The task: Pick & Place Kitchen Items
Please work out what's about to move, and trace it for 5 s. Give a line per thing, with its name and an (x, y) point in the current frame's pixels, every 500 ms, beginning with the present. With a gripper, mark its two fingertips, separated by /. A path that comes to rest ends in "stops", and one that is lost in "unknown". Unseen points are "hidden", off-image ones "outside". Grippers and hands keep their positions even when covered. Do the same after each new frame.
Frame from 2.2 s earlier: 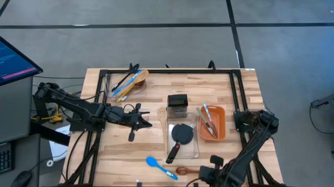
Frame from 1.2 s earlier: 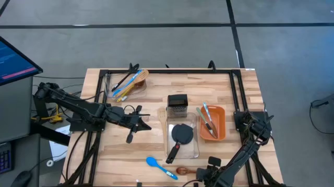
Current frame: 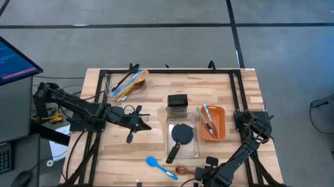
dark brown wooden spoon: (192, 171) (193, 171) (192, 177) (191, 171) (181, 151) (168, 129) (185, 113) (186, 111) (181, 111) (178, 111) (176, 108)
robot's left gripper: (151, 129)/(151, 129) (151, 129)/(151, 129) (151, 129)/(151, 129) (152, 127)/(152, 127) (154, 125)/(154, 125) (155, 119)/(155, 119) (154, 120)/(154, 120) (160, 119)/(160, 119) (162, 120)/(162, 120) (163, 109)/(163, 111) (166, 110)/(166, 116)
robot's right gripper: (205, 177)/(206, 173) (206, 176)/(206, 175) (207, 182)/(207, 181) (208, 177)/(208, 176) (187, 150)/(187, 149) (179, 128)/(180, 127) (192, 113)/(192, 112) (192, 108)/(193, 108) (185, 113)/(186, 112) (182, 112)/(183, 112) (181, 110)/(182, 109)

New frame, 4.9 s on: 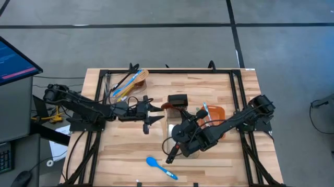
dark brown wooden spoon: (176, 108) (176, 109) (176, 110) (175, 109) (170, 105) (162, 98) (141, 81) (133, 78) (129, 78) (126, 79) (126, 79)
robot's left gripper: (164, 109)/(165, 115) (170, 108)/(170, 114) (177, 105)/(178, 111) (177, 107)/(177, 108) (178, 108)/(178, 108) (162, 98)/(162, 98) (142, 76)/(142, 76) (135, 74)/(135, 74) (129, 77)/(129, 77) (124, 81)/(124, 81) (124, 79)/(127, 81)
robot's right gripper: (181, 110)/(182, 109) (181, 111)/(182, 110) (181, 112)/(182, 112) (181, 112)/(182, 111) (179, 119)/(183, 114) (191, 129)/(193, 122) (206, 126)/(206, 126) (213, 133)/(213, 133) (214, 129)/(214, 129) stops

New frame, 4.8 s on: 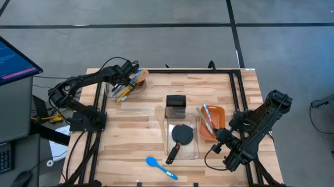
robot's left gripper: (125, 79)/(126, 80) (123, 74)/(126, 77) (128, 78)/(129, 79) (138, 109)/(138, 109) (147, 130)/(147, 130) (159, 147)/(159, 147) (163, 163)/(163, 163) (173, 172)/(173, 173) (177, 181)/(177, 181) (166, 176)/(166, 176) (158, 168)/(158, 168)
robot's right gripper: (214, 129)/(214, 129) (214, 129)/(214, 129) (212, 128)/(212, 128) (211, 125)/(211, 125) (207, 125)/(207, 125) (208, 127)/(208, 127) (208, 127)/(208, 127) (207, 128)/(207, 128) stops

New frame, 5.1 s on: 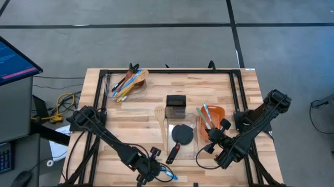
blue plastic spoon: (160, 167) (160, 167) (160, 167) (160, 166) (161, 165) (160, 165) (157, 165) (155, 164) (152, 164) stops
robot's left gripper: (157, 167)/(157, 168) (158, 167)/(158, 169) (158, 164)/(157, 167) (159, 162)/(158, 165) (158, 163)/(158, 164) (156, 166)/(156, 166) (154, 166)/(154, 166) (152, 165)/(152, 166) (149, 165)/(149, 165) stops

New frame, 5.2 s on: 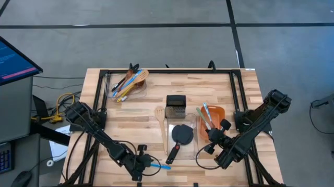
blue plastic spoon: (151, 165) (150, 165) (151, 164) (151, 163) (148, 168) (143, 142) (138, 117) (135, 92) (140, 74) (131, 68) (126, 75)
robot's left gripper: (148, 163)/(148, 164) (149, 161)/(149, 163) (150, 160)/(150, 162) (150, 163)/(150, 163) (147, 168)/(147, 168) (146, 156)/(146, 157) (139, 117)/(139, 117) (137, 92)/(137, 92) (141, 75)/(141, 75) (131, 69)/(131, 69) (124, 78)/(125, 78)

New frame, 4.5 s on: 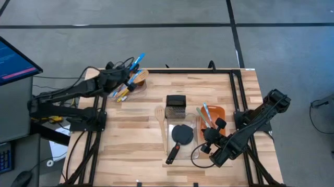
blue plastic spoon: (131, 68) (126, 75) (124, 79) (125, 82) (125, 86) (126, 88) (127, 90) stops
robot's left gripper: (131, 69)/(131, 69) (124, 78)/(125, 78) (127, 83)/(127, 83) (125, 86)/(125, 86) (124, 85)/(126, 87) (128, 85)/(130, 87) (129, 84)/(132, 86) (134, 87)/(136, 89) (132, 84)/(134, 87) (138, 113)/(138, 113) (148, 117)/(148, 117)
robot's right gripper: (202, 130)/(202, 130) (201, 129)/(201, 129) (201, 128)/(201, 128) (201, 128)/(201, 128) (201, 128)/(201, 128) (201, 128)/(201, 128) (201, 128)/(201, 128) (201, 128)/(201, 128) (201, 128)/(201, 128) (199, 128)/(199, 128) (191, 126)/(191, 126)

